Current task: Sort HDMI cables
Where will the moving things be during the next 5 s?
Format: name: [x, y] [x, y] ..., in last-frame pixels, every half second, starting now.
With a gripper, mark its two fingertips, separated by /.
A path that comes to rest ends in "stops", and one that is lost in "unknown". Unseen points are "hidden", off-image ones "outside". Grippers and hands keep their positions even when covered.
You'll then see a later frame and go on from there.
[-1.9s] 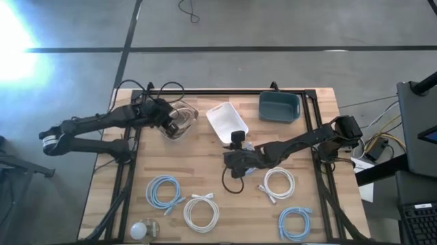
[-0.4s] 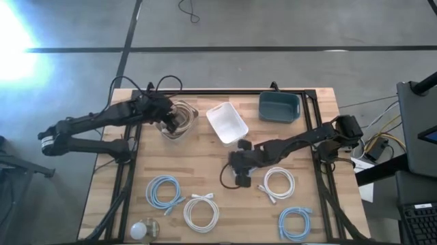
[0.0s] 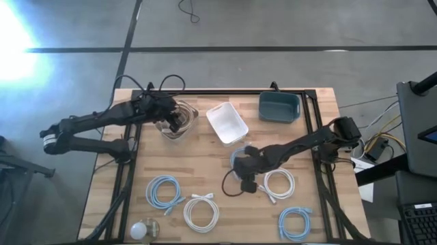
light blue coiled cable: [245, 161] [246, 161] [252, 154] [270, 123] [277, 100] [280, 99] [280, 102] [278, 105] [279, 107] stops
robot's right gripper: [241, 175]/[242, 170] [243, 173]/[243, 168] [249, 175]/[249, 175] [260, 132]/[260, 131] [267, 101]/[268, 101] [268, 103]/[269, 102] [269, 103]/[272, 102] [265, 100]/[270, 98] [261, 108]/[267, 105] [257, 145]/[261, 141] [276, 178]/[280, 173]

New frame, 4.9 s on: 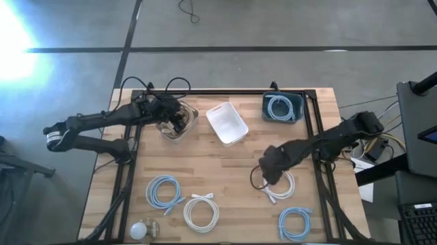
white coiled cable: [278, 184] [278, 184] [279, 184] [271, 182] [247, 148] [230, 116] [224, 111] [226, 114] [229, 116] stops
robot's left gripper: [180, 109]/[185, 114] [185, 111]/[189, 117] [187, 110]/[191, 115] [187, 110]/[191, 116] [187, 110]/[191, 115] [187, 109]/[191, 115] [187, 109]/[191, 115] [187, 109]/[191, 115] [187, 109]/[191, 115] [189, 112]/[193, 118] [197, 148]/[195, 155]
robot's right gripper: [276, 171]/[280, 167] [280, 180]/[283, 175] [282, 172]/[285, 167] [283, 171]/[283, 170] [259, 140]/[259, 140] [242, 102]/[242, 102] [238, 107]/[238, 106] [239, 109]/[240, 108] [236, 109]/[240, 107] [228, 113]/[231, 110] [244, 133]/[247, 129]

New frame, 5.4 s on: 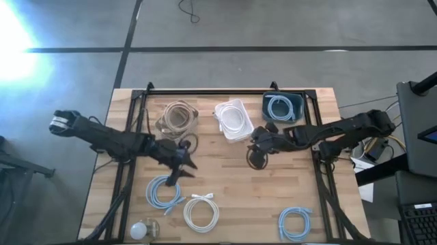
large light blue coiled cable: [164, 193] [164, 193] [160, 195] [159, 196] [160, 194] [166, 184] [184, 162] [192, 145] [197, 135] stops
robot's left gripper: [198, 167]/[195, 175] [173, 186]/[174, 192] [176, 196]/[179, 201] [170, 197]/[173, 201] [173, 196]/[176, 200] [178, 194]/[179, 196] [193, 179]/[193, 180] [200, 152]/[200, 154] [206, 145]/[206, 147] [209, 143]/[209, 144] [210, 142]/[210, 144]
robot's right gripper: [248, 147]/[250, 143] [252, 147]/[254, 143] [250, 147]/[252, 143] [249, 147]/[250, 143] [248, 147]/[250, 143] [246, 147]/[248, 142] [223, 156]/[223, 151] [213, 156]/[214, 150] [222, 141]/[223, 136] [215, 140]/[216, 135] [210, 145]/[210, 140]

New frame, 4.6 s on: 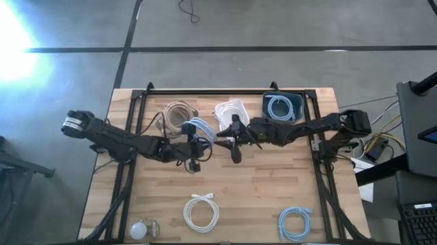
large light blue coiled cable: [199, 134] [200, 135] [201, 134] [205, 132] [223, 122] [256, 109] [273, 105] [275, 102] [276, 100] [278, 100] [280, 101]
robot's left gripper: [209, 142]/[209, 144] [210, 142]/[210, 144] [212, 141]/[212, 142] [212, 141]/[212, 143] [211, 137]/[212, 144] stops
robot's right gripper: [214, 142]/[214, 136] [210, 146]/[210, 140] [210, 144]/[210, 139] [211, 140]/[211, 139] [226, 137]/[226, 135] [260, 116]/[260, 115] [274, 109]/[275, 108] [275, 107]/[276, 106] [278, 104]/[281, 102] [281, 99]/[287, 96] [284, 108]/[290, 104]

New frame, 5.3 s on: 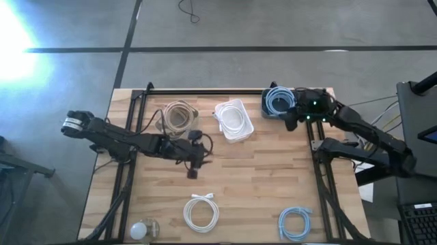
white coiled cable: [201, 214] [201, 214] [204, 204] [207, 194] [210, 184] [221, 144] [229, 113] [230, 114] stops
robot's left gripper: [214, 151]/[213, 158] [207, 180]/[205, 186] [202, 197]/[200, 204] [201, 198]/[199, 204] [209, 172]/[208, 175] [217, 111]/[218, 113] [218, 106]/[220, 108] [219, 104]/[223, 110] [221, 110]/[224, 117] [210, 122]/[212, 129] [207, 121]/[209, 128]
robot's right gripper: [279, 115]/[284, 111] [257, 128]/[259, 121] [251, 137]/[252, 130] [249, 129]/[249, 120] [249, 129]/[249, 120] [249, 129]/[249, 120] [249, 132]/[250, 123] [249, 132]/[250, 124] [249, 141]/[249, 134] [249, 163]/[248, 154] [278, 196]/[282, 188]

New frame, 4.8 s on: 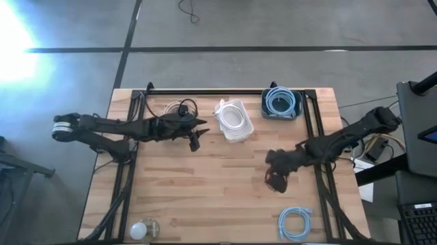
light blue coiled cable: [294, 223] [294, 223] [294, 223] [290, 221] [268, 194] [259, 141] [269, 109] [276, 103] [277, 103] stops
robot's left gripper: [206, 121]/[209, 128] [207, 122]/[209, 129] [206, 122]/[209, 129] [206, 122]/[209, 129] [207, 121]/[209, 128] [207, 121]/[210, 128] [207, 121]/[210, 128] [207, 121]/[210, 128] [207, 121]/[210, 128] [202, 118]/[205, 125] [183, 117]/[185, 124]
robot's right gripper: [265, 182]/[267, 175] [291, 211]/[295, 203] [298, 213]/[301, 204] [294, 212]/[296, 207] [277, 196]/[277, 195] [264, 133]/[265, 133] [287, 104]/[288, 104] [287, 103]/[289, 103] [286, 101]/[292, 100] [268, 104]/[273, 100] [263, 130]/[264, 124]

